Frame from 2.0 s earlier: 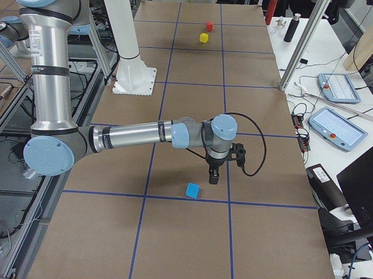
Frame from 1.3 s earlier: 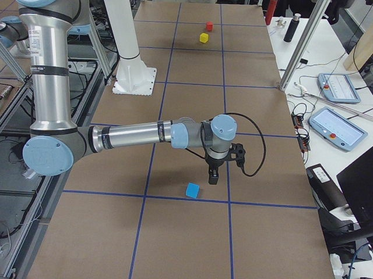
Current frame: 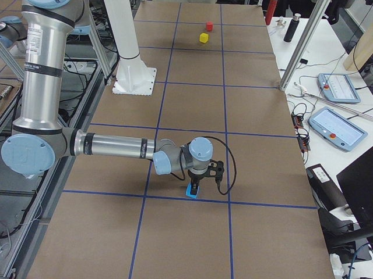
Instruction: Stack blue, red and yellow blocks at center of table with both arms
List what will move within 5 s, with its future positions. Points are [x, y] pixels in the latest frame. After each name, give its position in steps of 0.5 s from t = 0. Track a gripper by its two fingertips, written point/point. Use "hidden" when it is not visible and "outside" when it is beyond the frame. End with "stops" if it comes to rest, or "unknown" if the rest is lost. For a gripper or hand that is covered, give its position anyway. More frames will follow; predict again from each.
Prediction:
blue block: [192, 191] [192, 191] [192, 191] [195, 183] [202, 158] [210, 133] [214, 110] [211, 93] [209, 80] stops
robot's right gripper: [196, 173]/[193, 191] [193, 179]/[190, 196] [194, 185]/[190, 202] [195, 184]/[191, 200] [201, 179]/[198, 188] [215, 136]/[214, 144] [217, 92]/[215, 99] [211, 77]/[210, 83] stops

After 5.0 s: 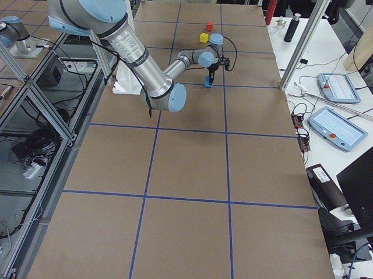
robot's left gripper: outside outside outside [209, 1]/[208, 5] [207, 9]/[206, 13] [205, 11]/[206, 16] [208, 17]/[208, 22] [208, 20]/[209, 25] [208, 21]/[209, 27] [209, 23]/[210, 28] [211, 23]/[212, 26]
robot's right gripper: [210, 79]/[210, 84] [209, 79]/[209, 84] [209, 77]/[209, 85] [212, 70]/[212, 80] [210, 75]/[210, 87] [210, 81]/[209, 92] [209, 82]/[208, 93] [209, 82]/[208, 93] [209, 83]/[207, 94] [208, 82]/[207, 94] [211, 85]/[209, 97]

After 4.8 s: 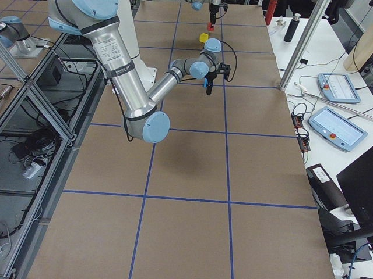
red block: [210, 26] [214, 27] [213, 48] [212, 64] [211, 69] [211, 74] stops
robot's left gripper: [211, 25]/[211, 28] [215, 23]/[216, 27] [210, 45]/[210, 49] [215, 64]/[215, 69] [214, 71]/[214, 76] [212, 73]/[211, 77] stops
robot's right gripper: [210, 83]/[209, 94] [213, 95]/[212, 107] [214, 116]/[215, 129] [215, 122]/[215, 136] stops

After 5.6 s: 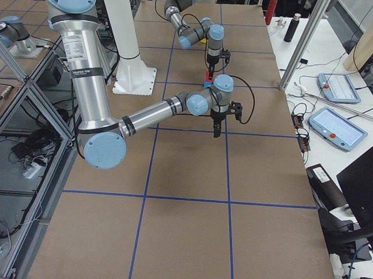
yellow block: [204, 38] [204, 38] [204, 38] [204, 38] [204, 38] [204, 38] [204, 38] [204, 38] [204, 38] [206, 38] [209, 49]
robot's left gripper: [210, 74]/[210, 79] [210, 70]/[209, 78] [202, 51]/[201, 58] [203, 28]/[199, 35] [206, 28]/[200, 32] [208, 31]/[203, 36] [208, 33]/[204, 37] [207, 34]/[202, 39] [205, 37]/[202, 39] [206, 37]/[204, 39] [207, 47]/[206, 51]

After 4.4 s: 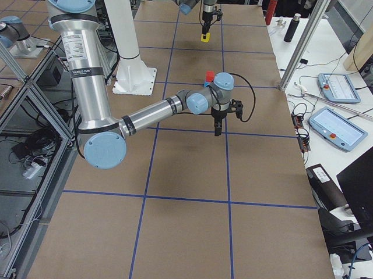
yellow block: [205, 37] [209, 48] [212, 58] [213, 64] [211, 68] stops
robot's left gripper: [206, 36]/[204, 39] [205, 46]/[205, 49] [213, 57]/[213, 61] [212, 64]/[211, 69] [211, 66]/[211, 71] [212, 68]/[211, 73] [212, 68]/[211, 73] [211, 68]/[211, 73] [211, 67]/[211, 73] [210, 64]/[210, 72] [206, 52]/[205, 59]
robot's right gripper: [216, 121]/[217, 135] [218, 126]/[219, 140] [219, 130]/[220, 144] stops

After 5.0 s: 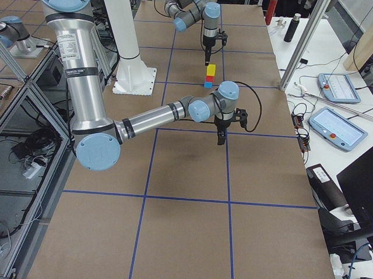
robot's left gripper: [206, 53]/[205, 61] [211, 24]/[207, 31] [218, 6]/[213, 11] [218, 2]/[215, 7] [217, 1]/[215, 6] stops
robot's right gripper: [218, 130]/[219, 145] [212, 137]/[213, 153] [210, 147]/[210, 163] [218, 155]/[218, 174] [225, 154]/[229, 172] [224, 155]/[229, 173] stops

